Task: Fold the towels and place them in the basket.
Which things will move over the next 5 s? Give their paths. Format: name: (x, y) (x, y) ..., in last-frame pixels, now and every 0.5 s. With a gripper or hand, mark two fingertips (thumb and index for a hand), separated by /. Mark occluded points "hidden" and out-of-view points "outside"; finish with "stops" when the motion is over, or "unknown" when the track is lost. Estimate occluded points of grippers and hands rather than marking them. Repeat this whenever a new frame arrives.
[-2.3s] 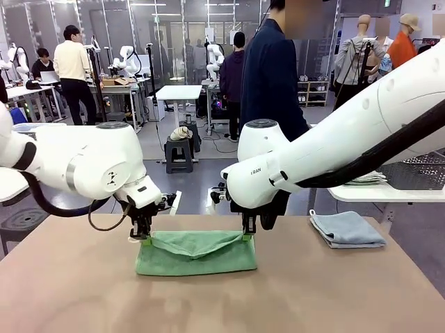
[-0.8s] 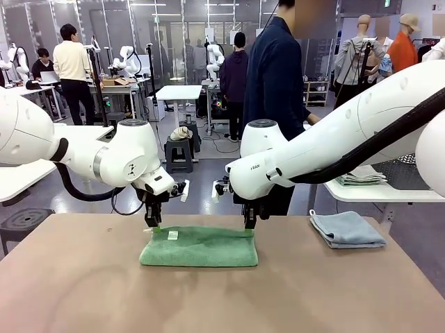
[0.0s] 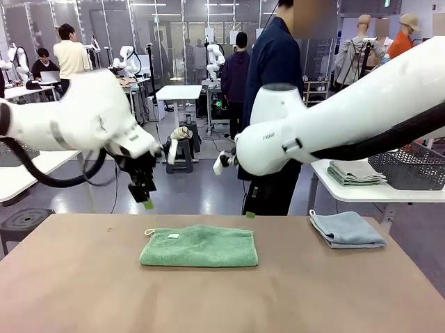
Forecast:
hand on the right: outside outside outside outside outside (333, 142)/(341, 142) outside outside outside outside (321, 135)/(327, 137)
robot's left gripper: (150, 208)/(154, 192) (110, 170)/(117, 155) (63, 170)/(76, 158) (64, 176)/(77, 166) stops
robot's right gripper: (255, 200)/(249, 216) (264, 202)/(246, 215) (266, 201)/(247, 214) (265, 201)/(247, 213) (270, 206)/(244, 209) (275, 235)/(249, 234) (266, 240)/(243, 238) (266, 236)/(243, 234) (265, 237)/(243, 235) (263, 248)/(241, 246) (259, 249)/(241, 247)

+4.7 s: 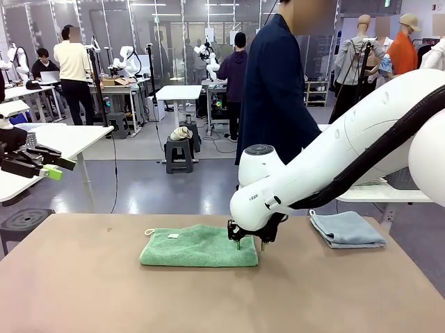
green towel: (199, 247) (199, 247) (200, 247) (203, 247) (208, 247) (214, 246) stops
dark gray plastic basket: (411, 166) (411, 166) (411, 166) (411, 166) hidden hidden (341, 135) (344, 139) stops
hand on the right: outside (321, 135)/(327, 137) outside outside outside (336, 130)/(346, 127) outside (315, 127)/(325, 128) (318, 127)/(332, 126) (322, 127)/(338, 123) (331, 126)/(341, 124)
robot's right gripper: (261, 249)/(240, 247) (257, 249)/(243, 247) (249, 248)/(248, 248) (251, 247)/(250, 247) (263, 245)/(262, 245) (267, 245)/(256, 244) (273, 243)/(256, 242) (269, 247)/(260, 246) (263, 246)/(262, 246) (265, 246)/(264, 246) (266, 247)/(259, 247)

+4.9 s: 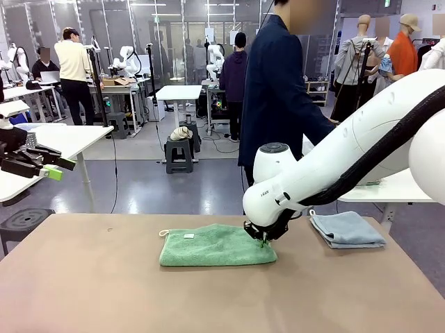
hand on the left: outside outside outside outside (359, 117)/(365, 118) (355, 119)/(362, 121) outside outside (314, 135)/(316, 144) (280, 161)/(280, 169) (244, 191)/(240, 198)
hand on the right: (331, 126)/(341, 124) (330, 126)/(341, 124) (329, 126)/(341, 124) (325, 127)/(337, 125) (321, 128)/(332, 127) (321, 128)/(332, 126) outside outside (321, 127)/(339, 123) (326, 122)/(341, 117) (328, 121)/(337, 119)

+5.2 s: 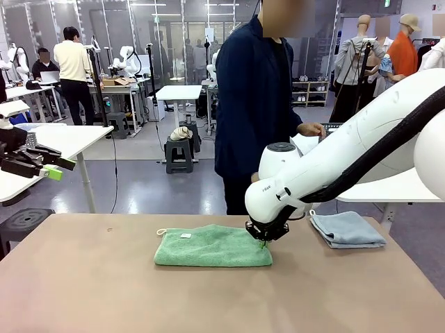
green towel: (213, 247) (217, 246) (212, 246) (196, 244) (186, 244) stops
hand on the left: (261, 185)/(259, 191) (251, 187)/(249, 193) (259, 189)/(255, 193) outside outside outside (177, 180)/(175, 187) (188, 182)/(185, 188) (194, 182)/(192, 189) (199, 182)/(197, 188) (204, 181)/(202, 188)
hand on the right: (318, 134)/(324, 137) outside outside outside outside outside (259, 176)/(263, 180) (262, 177)/(264, 183) (270, 179)/(272, 185) (277, 180)/(279, 186) (282, 181)/(283, 186)
robot's right gripper: (264, 247)/(263, 247) (272, 234)/(271, 234) (240, 220)/(239, 220) (188, 226)/(187, 226) (174, 231)/(167, 230) (173, 237)/(156, 235) (196, 220)/(174, 217) (222, 218)/(201, 211) stops

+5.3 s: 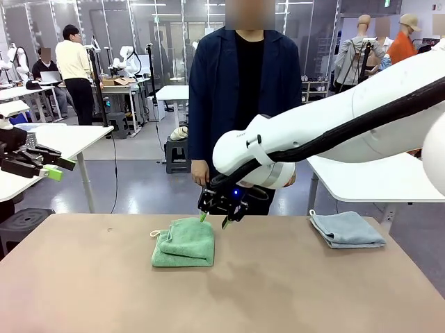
green towel: (185, 244) (185, 244) (185, 244) (185, 244) (188, 243) (206, 235) (225, 227) (249, 219) (296, 207) (323, 202) (328, 203)
hand on the right: (285, 181)/(286, 187) outside outside outside outside outside outside (278, 180)/(279, 185) stops
robot's right gripper: (222, 226)/(201, 219) (221, 242)/(201, 234) (218, 244)/(198, 237) (209, 246)/(200, 242) (205, 246)/(201, 244) (204, 246)/(201, 245) (210, 241)/(208, 240) (256, 204)/(254, 204) (305, 189)/(302, 189) (328, 183)/(326, 183) (334, 185)/(332, 185)

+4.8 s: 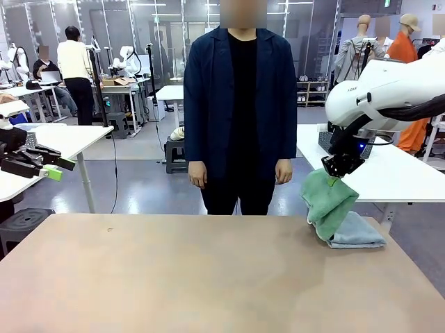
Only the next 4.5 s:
green towel: (328, 203) (327, 203) (340, 206) (347, 217) (349, 223) (350, 224) (353, 231) stops
hand on the left: (206, 182)/(203, 189) (207, 182)/(204, 189) (208, 182)/(205, 188) (211, 182)/(208, 188) (218, 183)/(216, 188) (228, 183)/(225, 189) (226, 183)/(223, 190) (214, 188)/(211, 195) (201, 195)/(199, 202) (190, 198)/(187, 205)
hand on the right: (276, 178)/(277, 184) (276, 178)/(277, 184) (277, 178)/(278, 184) (280, 179)/(281, 185) (286, 180)/(287, 186) (292, 182)/(291, 188) (292, 184)/(291, 189) (288, 184)/(288, 190) (269, 186)/(270, 191) (268, 185)/(270, 190)
robot's right gripper: (333, 184)/(331, 184) (333, 184)/(331, 185) (345, 189)/(343, 189) (357, 204)/(355, 203) (364, 214)/(359, 212) (373, 210)/(358, 205) (394, 195)/(370, 190) (417, 136)/(383, 130) outside/(421, 91) outside/(415, 97)

